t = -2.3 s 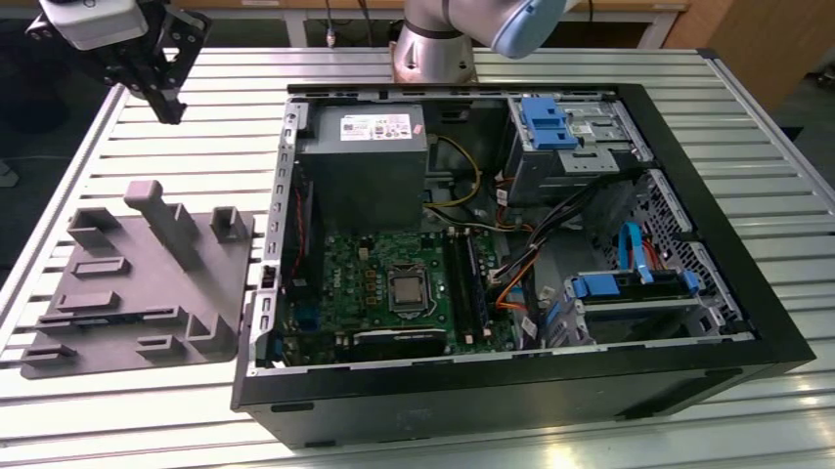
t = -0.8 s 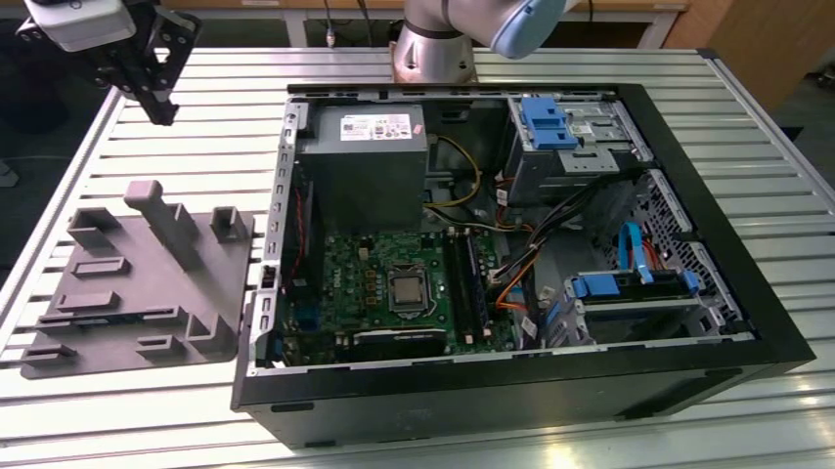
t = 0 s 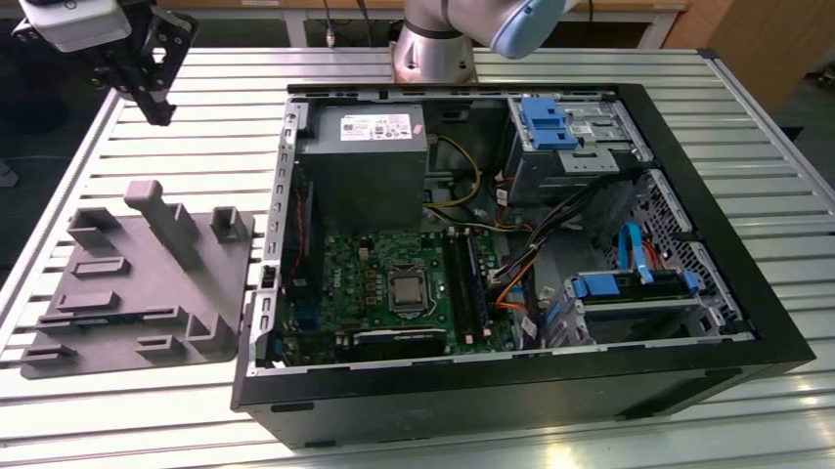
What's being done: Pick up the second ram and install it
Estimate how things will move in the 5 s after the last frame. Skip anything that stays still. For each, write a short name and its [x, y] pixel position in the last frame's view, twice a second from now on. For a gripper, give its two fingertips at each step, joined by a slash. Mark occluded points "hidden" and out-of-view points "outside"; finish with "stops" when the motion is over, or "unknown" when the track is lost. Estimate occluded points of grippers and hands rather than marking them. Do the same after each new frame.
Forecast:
gripper: [165, 125]/[164, 125] [163, 125]/[162, 125] [161, 125]/[161, 125] [159, 126]/[158, 126] [156, 126]/[155, 126] [152, 126]/[151, 126] [148, 127]/[147, 127] [144, 128]/[144, 128] [141, 128]/[140, 128] [136, 129]/[136, 129] [133, 129]/[132, 129]

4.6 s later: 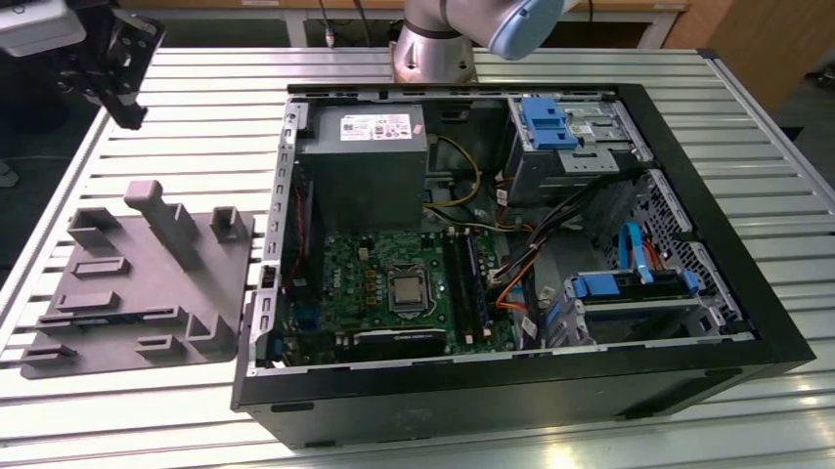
gripper: [136, 129]/[135, 129] [132, 129]/[132, 129] [129, 130]/[128, 130] [126, 130]/[125, 130] [123, 130]/[122, 130] [120, 131]/[119, 131] [117, 131]/[116, 131] [112, 131]/[112, 131] [108, 132]/[107, 132] [104, 133]/[103, 133] [100, 135]/[99, 135]

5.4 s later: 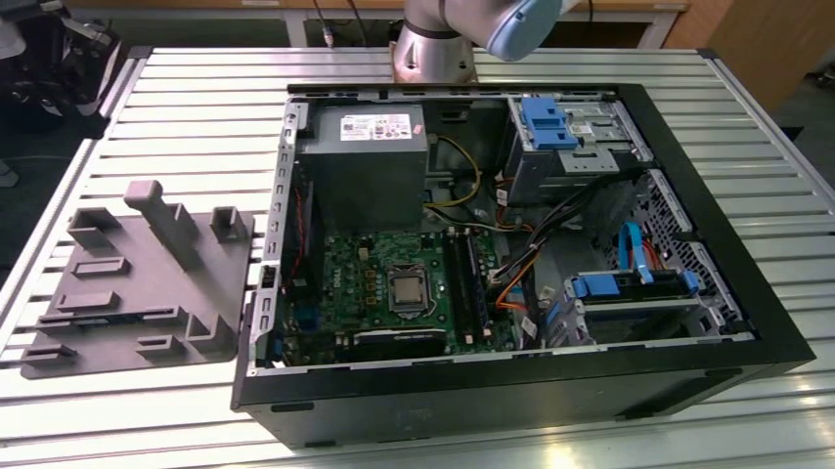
gripper: [98, 139]/[97, 139] [97, 142]/[96, 142] [95, 144]/[95, 144] [94, 147]/[94, 147] [94, 149]/[93, 149] [92, 151]/[91, 151] [91, 154]/[91, 154] [90, 156]/[89, 156] [89, 158]/[88, 158] stops

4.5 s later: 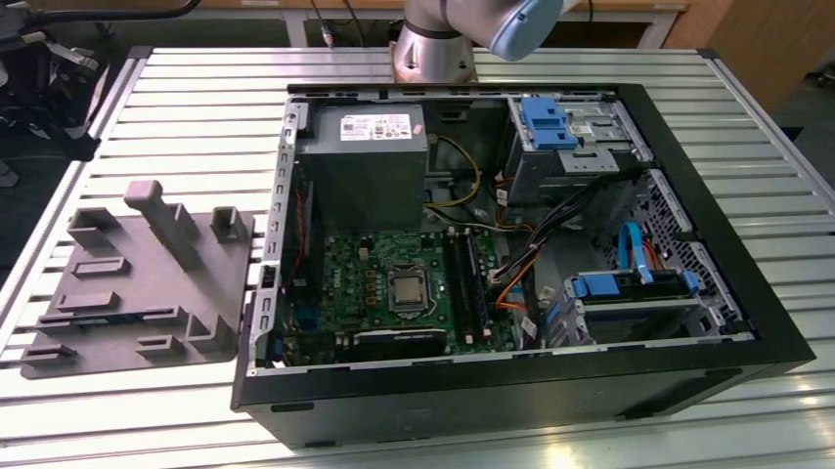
gripper: [88, 160]/[87, 160] [87, 163]/[86, 163] [86, 165]/[86, 165] [85, 166]/[85, 166] [84, 170]/[83, 170] [83, 173]/[82, 173] [82, 177]/[81, 177] [80, 180]/[79, 180] [78, 183]/[78, 183] stops

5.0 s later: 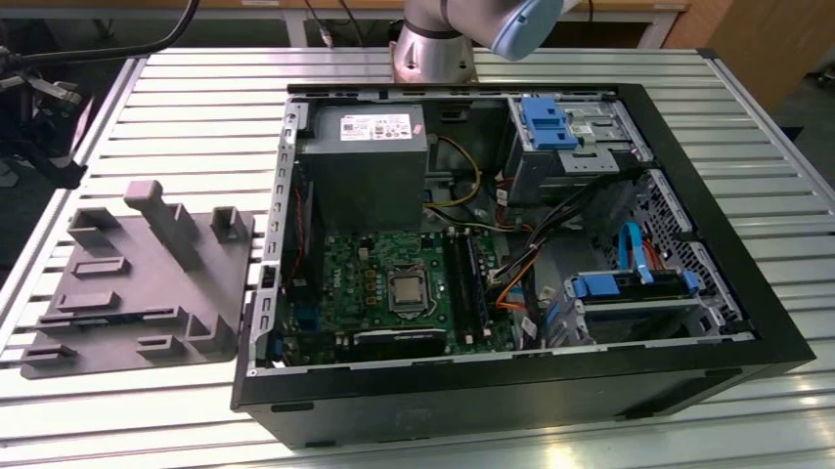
gripper: [75, 188]/[74, 188] [72, 190]/[72, 190] [70, 192]/[69, 192] [69, 193]/[68, 193] [68, 195]/[67, 195] [66, 197]/[66, 197] [65, 199]/[65, 199] stops

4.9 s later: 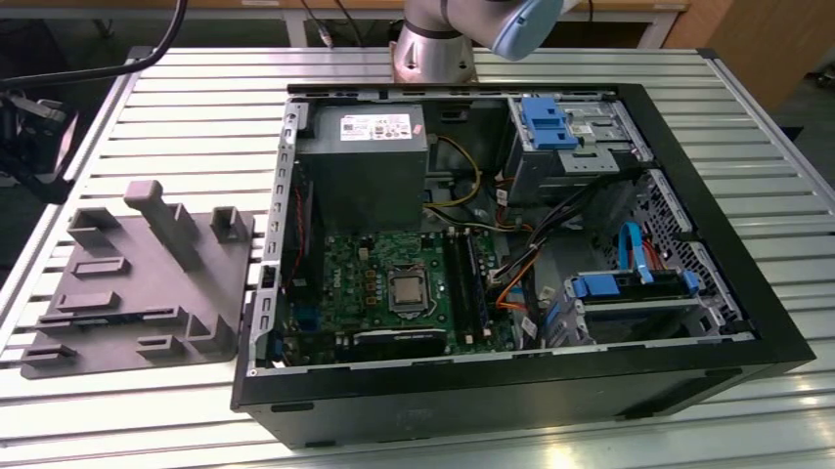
gripper: [62, 203]/[61, 203] [62, 205]/[61, 205] [62, 207]/[61, 207] [62, 209]/[61, 209] [62, 212]/[61, 212] [61, 214]/[60, 214] [60, 217]/[59, 217] [59, 219]/[59, 219] [59, 221]/[58, 221] stops

